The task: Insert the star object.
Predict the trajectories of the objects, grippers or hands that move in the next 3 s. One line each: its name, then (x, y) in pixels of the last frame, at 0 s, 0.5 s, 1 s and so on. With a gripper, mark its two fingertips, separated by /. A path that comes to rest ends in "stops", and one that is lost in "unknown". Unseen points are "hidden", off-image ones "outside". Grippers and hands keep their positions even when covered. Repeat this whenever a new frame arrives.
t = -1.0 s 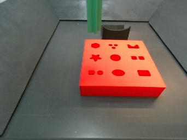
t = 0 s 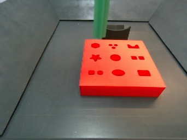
green star peg: (102, 8) (104, 11) (101, 26) (99, 32) (99, 35) (98, 37) (97, 41)
gripper: outside outside (110, 13)/(95, 12) (108, 21)/(94, 20) (107, 24)/(94, 22) (106, 26)/(93, 23) (105, 35)/(93, 31)

